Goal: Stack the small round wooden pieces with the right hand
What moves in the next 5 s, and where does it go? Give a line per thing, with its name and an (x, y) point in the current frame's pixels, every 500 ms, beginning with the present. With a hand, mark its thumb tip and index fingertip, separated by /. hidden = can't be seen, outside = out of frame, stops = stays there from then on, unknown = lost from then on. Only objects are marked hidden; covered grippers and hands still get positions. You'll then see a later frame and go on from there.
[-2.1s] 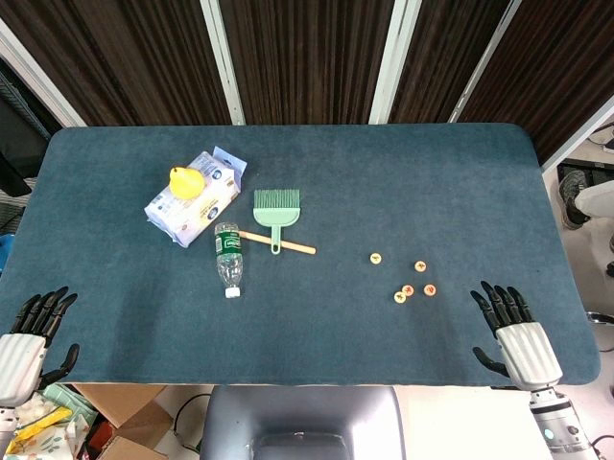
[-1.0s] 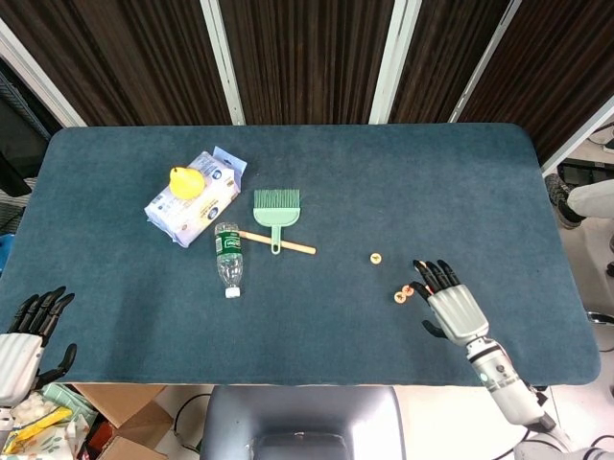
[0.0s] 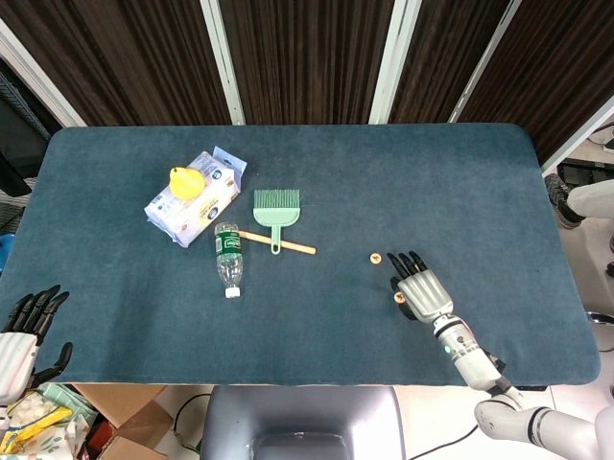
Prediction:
round wooden piece with red character: hidden hidden hidden hidden hidden hidden (430, 289) (429, 289) (427, 289) (417, 287) (410, 287)
right robot hand: (400, 305)/(395, 288) (400, 303)/(395, 289) (404, 298)/(400, 285) (410, 296)/(406, 282) (410, 296)/(404, 279) (423, 299)/(416, 277) (436, 299)/(431, 279) (431, 297)/(428, 282) (429, 297)/(426, 283) (420, 295)/(416, 281) (413, 294)/(409, 280)

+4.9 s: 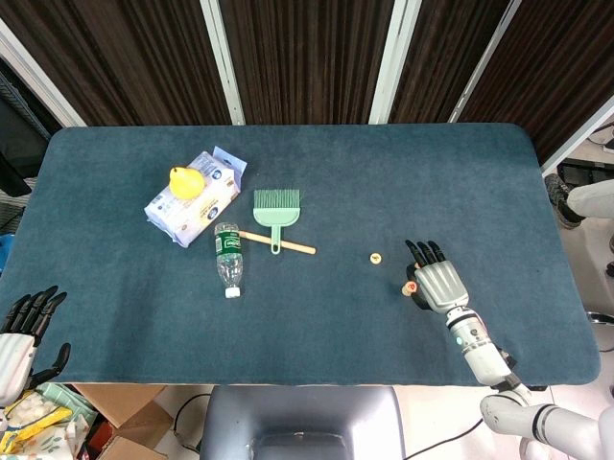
round wooden piece with dark character: (420, 266) (420, 266) (420, 266) (420, 266) (420, 267) (421, 268) (412, 278) (410, 286) stops
right robot hand: (413, 294)/(410, 280) (412, 295)/(408, 281) (421, 290)/(416, 268) (424, 274)/(420, 253) (422, 274)/(419, 259) (422, 275)/(420, 261) (414, 285)/(411, 270) (412, 293)/(408, 279) (414, 293)/(410, 280) (414, 293)/(410, 279) (412, 291)/(407, 274)

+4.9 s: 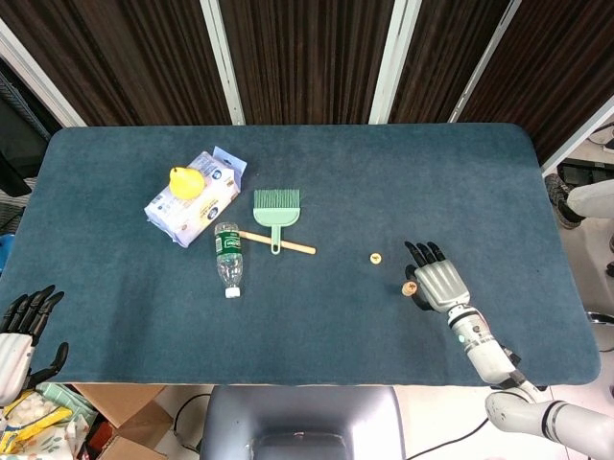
round wooden piece with dark character: (375, 258) (375, 258) (375, 258) (375, 258) (375, 259) (375, 260) (380, 262) (397, 270) (414, 282) stops
right robot hand: (413, 294)/(409, 278) (404, 278)/(399, 259) (386, 265)/(382, 245) (378, 264)/(374, 246) (378, 266)/(375, 251) (377, 267)/(375, 253) (382, 269)/(380, 255) (399, 278)/(396, 263) (417, 290)/(413, 275) (416, 292)/(413, 277) (415, 293)/(409, 274)

